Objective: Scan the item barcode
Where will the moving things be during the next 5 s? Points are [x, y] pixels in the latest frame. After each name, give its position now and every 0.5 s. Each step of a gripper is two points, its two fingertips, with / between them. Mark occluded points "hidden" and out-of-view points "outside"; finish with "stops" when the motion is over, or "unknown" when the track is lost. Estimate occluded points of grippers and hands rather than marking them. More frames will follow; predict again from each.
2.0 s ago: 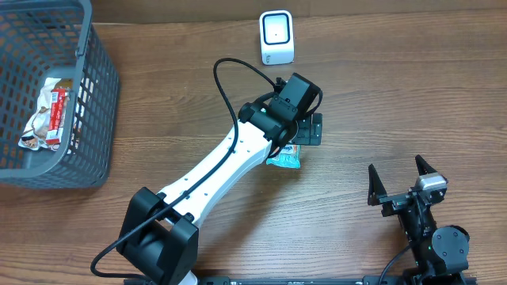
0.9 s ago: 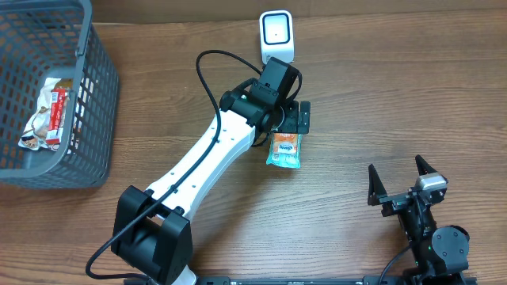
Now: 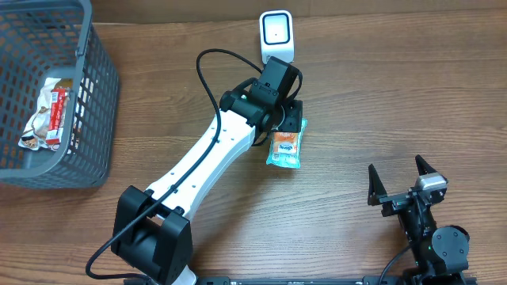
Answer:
small orange tissue pack: [286, 139] [286, 139] [286, 139] [286, 139] [286, 139] [286, 139] [286, 139] [286, 139] [254, 111] [214, 139] hidden
robot's left gripper: [274, 117]/[298, 118] [258, 126]/[283, 127] [268, 135]/[290, 135] [273, 138]/[293, 138] [273, 137]/[284, 138] [271, 133]/[281, 134] [274, 137]/[282, 138] [280, 140]/[280, 140] [242, 113]/[242, 113] [207, 138]/[207, 138] [213, 150]/[213, 150]

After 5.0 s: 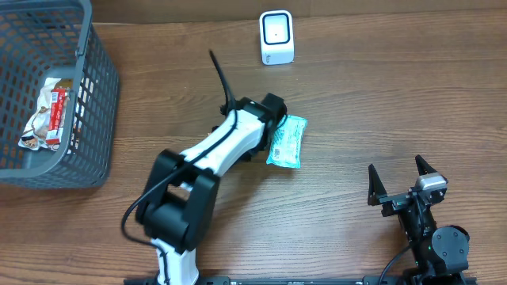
teal wipes packet: [287, 140] [287, 140] [287, 140] [287, 140] [287, 140] [287, 140] [288, 140] [285, 138] [263, 131] [244, 144] [247, 162]
robot's left gripper: [213, 150]/[213, 150] [212, 155]/[218, 156] [216, 150]/[228, 152] [208, 136]/[219, 135] [238, 122]/[252, 120] [266, 129]/[285, 131] [268, 139]/[286, 140] [280, 139]/[280, 139] [254, 123]/[254, 123] [233, 144]/[233, 144] [231, 160]/[246, 158]

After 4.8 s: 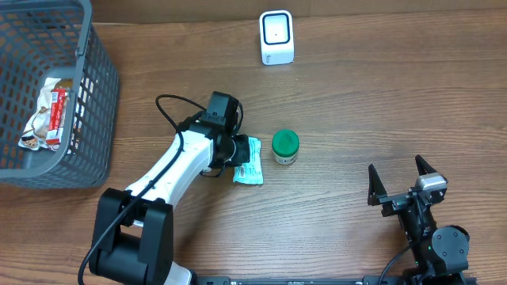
teal wipes packet: [247, 161] [246, 163] [246, 163] [246, 163] [246, 163] [246, 163] [246, 163] [250, 163] [264, 163] [280, 162] [290, 161]
jar with green lid: [285, 147] [285, 147] [297, 148] [308, 149] [319, 150] stops
robot's left gripper: [239, 158]/[239, 158] [235, 153]/[247, 151] [259, 142]/[259, 142] [286, 146]/[287, 146] [303, 153]/[303, 153] [292, 150]/[292, 150] [213, 148]/[213, 148] [227, 165]/[227, 165] [255, 165]/[255, 165] [264, 163]/[265, 163] [267, 160]/[268, 160]

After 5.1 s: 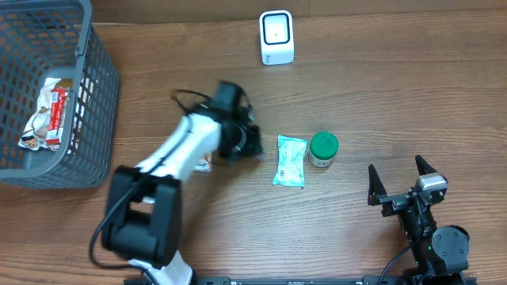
robot's left gripper: [254, 150]/[257, 149] [172, 132]/[192, 125] [179, 154]/[184, 153] [193, 154]/[199, 153] [196, 158]/[203, 157] [192, 149]/[201, 148] [185, 148]/[195, 146] [189, 154]/[196, 153] [191, 153]/[196, 152] [193, 156]/[197, 155] [198, 157]/[198, 157]

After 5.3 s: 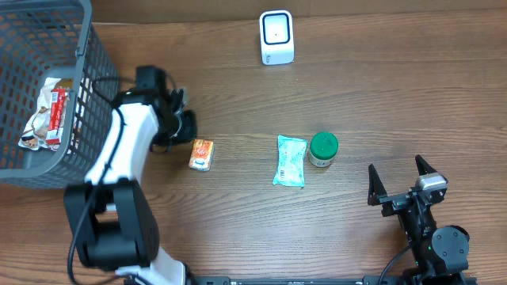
small orange tissue pack: [201, 155] [201, 155] [201, 155] [206, 154] [213, 154] [218, 154] [219, 153] [218, 148] [214, 139] hidden [239, 150]
robot's left gripper: [192, 136]/[192, 136] [177, 135]/[196, 135] [189, 150]/[198, 150] [189, 158]/[198, 157] [208, 156]/[216, 156] [201, 155]/[211, 153] [206, 155]/[213, 153] [217, 153]/[217, 153] [212, 138]/[212, 138] [232, 146]/[232, 146] [237, 151]/[237, 151]

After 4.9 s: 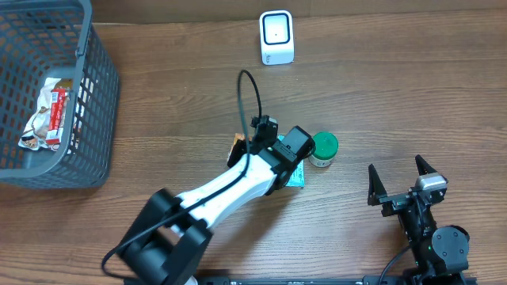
small orange tissue pack: [238, 149] [243, 155] [249, 158] [249, 158] hidden [251, 162] [253, 162] [254, 162] [254, 162] [259, 161] [262, 161]
robot's left gripper: [237, 149]/[237, 149] [240, 155]/[241, 156] [246, 158]/[249, 159] [247, 154]/[257, 157] [243, 142]/[268, 148] [237, 152]/[263, 156] [249, 163]/[256, 164] [252, 154]/[262, 156] [249, 161]/[265, 163] [258, 164]/[273, 165] [255, 162]/[276, 164]

